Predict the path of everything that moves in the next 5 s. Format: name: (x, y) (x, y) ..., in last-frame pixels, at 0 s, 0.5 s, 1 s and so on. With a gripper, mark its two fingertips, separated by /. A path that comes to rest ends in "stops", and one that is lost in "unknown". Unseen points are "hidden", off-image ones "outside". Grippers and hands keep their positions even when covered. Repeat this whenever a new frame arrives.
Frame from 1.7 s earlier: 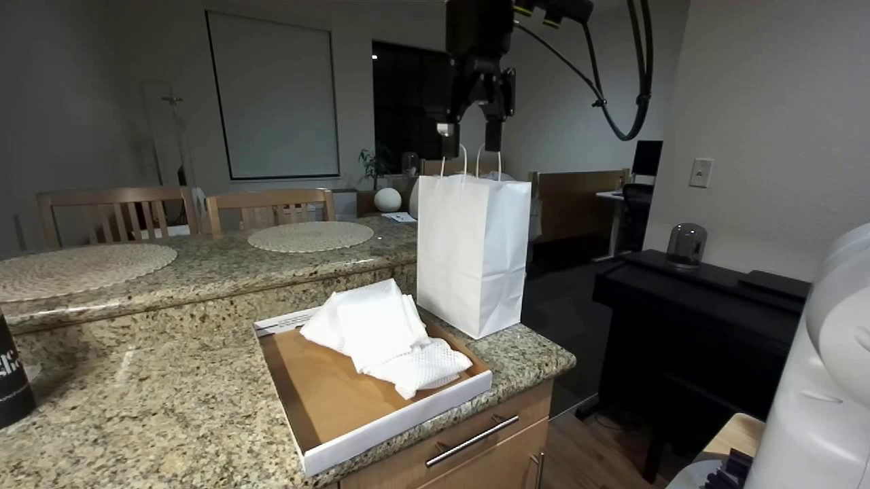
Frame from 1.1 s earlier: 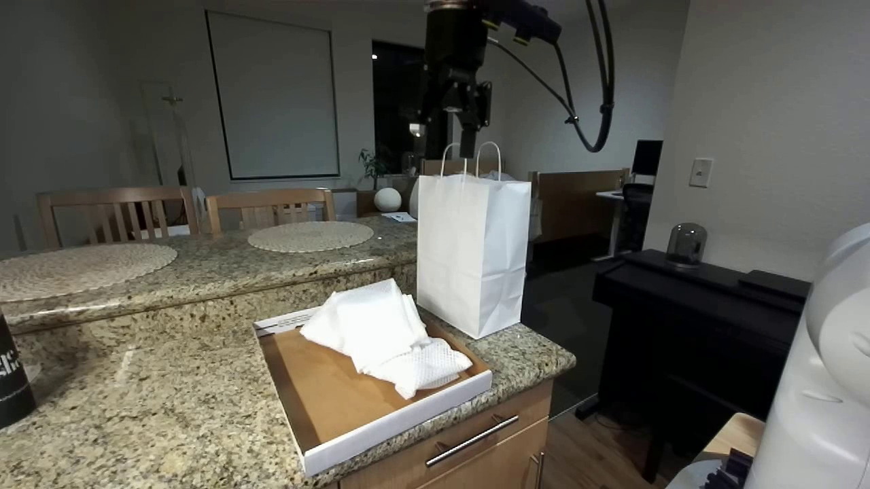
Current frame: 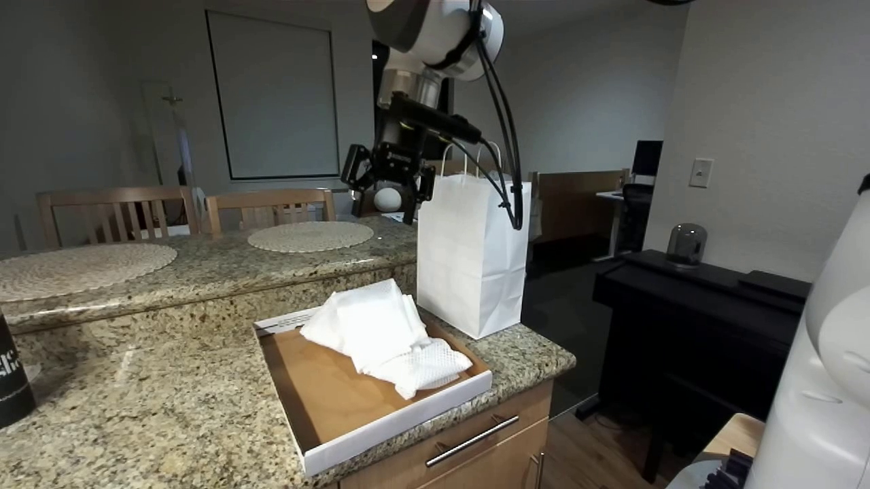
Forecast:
white paper towel: (382, 327) (382, 327) (382, 327) (390, 333) (398, 338) (398, 334) (397, 327) (400, 321) (405, 317) (403, 276) (403, 158)
white paper towel: (416, 365) (416, 365) (416, 365) (425, 369) (434, 374) (432, 374) (431, 374) (427, 376) (422, 376) stops
folded white paper towel: (348, 318) (348, 318) (348, 318) (355, 323) (362, 327) (357, 323) (349, 321) (336, 334) (329, 350) stops
gripper: (406, 224)/(358, 218) (380, 279)/(330, 280) (358, 318)/(313, 320) (400, 320)/(361, 329) (408, 329)/(382, 338) (393, 341)/(383, 343) (388, 327)/(381, 328) (389, 311)/(378, 312) (393, 313)/(386, 314) (391, 261)/(384, 262) (392, 135)/(385, 134)

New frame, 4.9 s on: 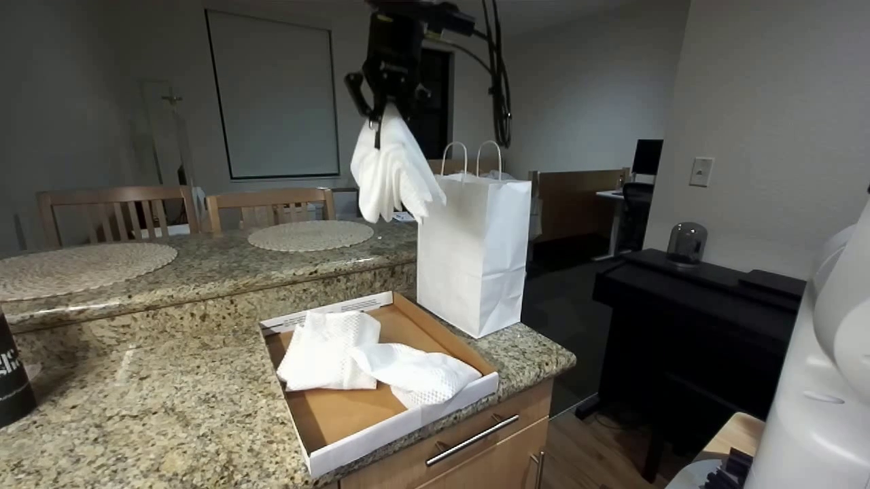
white paper towel: (394, 171) (459, 83) (478, 79) (466, 124) (478, 137) (490, 121) (486, 127) (482, 133) (470, 149) (459, 163) (458, 155)
gripper: (388, 153)/(381, 152) (463, 66)/(458, 63) (480, 65)/(476, 62) (465, 116)/(462, 113) (481, 126)/(478, 123) (494, 105)/(492, 101) (497, 105)/(496, 100) (488, 118)/(486, 114) (463, 147)/(461, 145) (458, 154)/(455, 153) (455, 145)/(452, 143)

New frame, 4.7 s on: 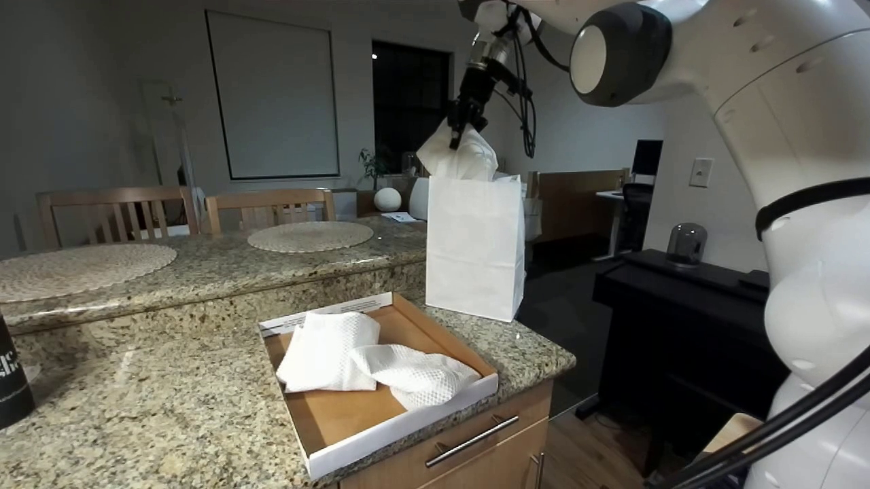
white paper towel: (459, 162) (457, 148) (448, 135) (440, 136) (436, 122) (447, 135) hidden hidden hidden hidden hidden
gripper: (457, 152)/(454, 151) (456, 137)/(452, 136) (448, 124)/(444, 123) (440, 126)/(436, 124) (435, 111)/(431, 109) (445, 121)/(441, 120) (462, 137)/(458, 135) (467, 135)/(455, 130) (473, 132)/(448, 121) (489, 137)/(459, 123) (455, 141)/(427, 130)

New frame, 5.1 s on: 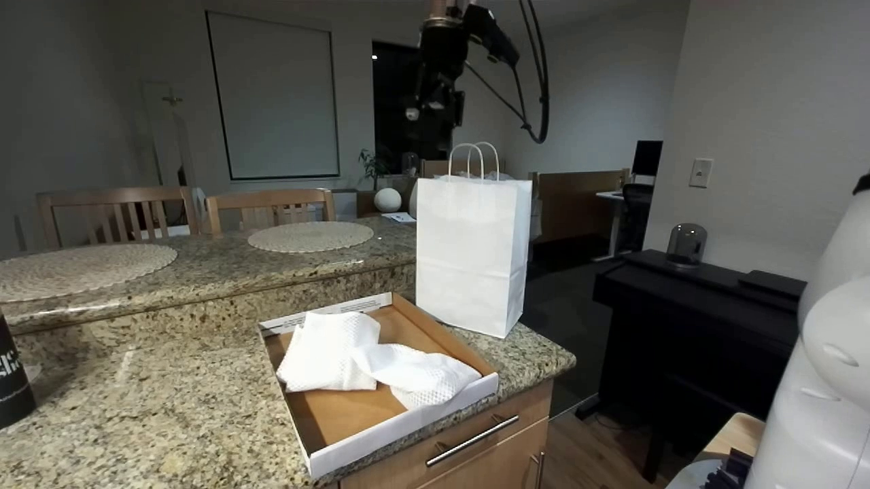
white paper towel: (419, 374) (419, 374) (419, 374) (420, 374) (428, 371) (435, 367) (428, 360) (418, 351) (388, 321) (369, 279) (362, 209)
gripper: (445, 148)/(417, 137) (413, 238)/(381, 232) (393, 327)/(355, 335) (395, 352)/(354, 369) (411, 360)/(375, 379) (404, 361)/(387, 368) (390, 357)/(387, 357) (384, 326)/(380, 326) (386, 282)/(382, 283) (386, 235)/(380, 235) (376, 159)/(370, 158)

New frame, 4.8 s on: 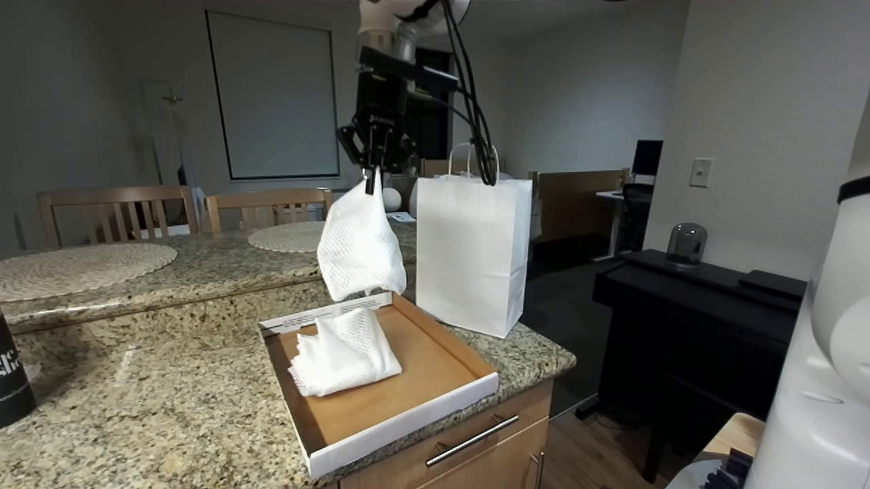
white paper towel: (360, 244) (364, 155) (431, 65) (481, 49) (473, 79) (471, 116) (476, 140) (481, 158) stops
gripper: (377, 195)/(371, 194) (383, 96)/(377, 94) (449, 9)/(445, 6) outside (488, 34)/(485, 31) (481, 70)/(478, 68) (475, 104)/(472, 103) (472, 131)/(469, 131) (474, 138)/(473, 138) (474, 131)/(466, 134) (470, 115)/(447, 124)

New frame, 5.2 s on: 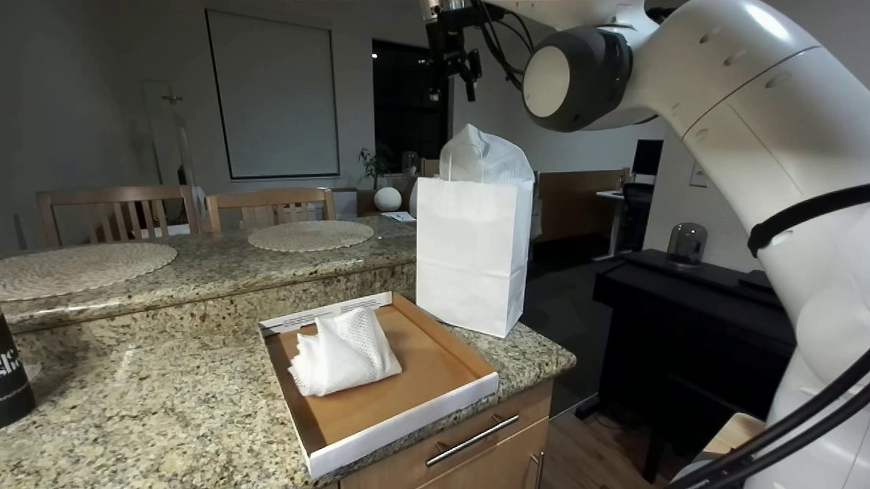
gripper: (472, 102)/(443, 112) (517, 77)/(485, 73) (534, 108)/(502, 99) (533, 154)/(501, 147) (564, 157)/(528, 161) (570, 152)/(533, 159) (554, 128)/(523, 129) (510, 107)/(485, 101) (453, 81)/(435, 69) (396, 89)/(379, 63) (367, 167)/(333, 154)

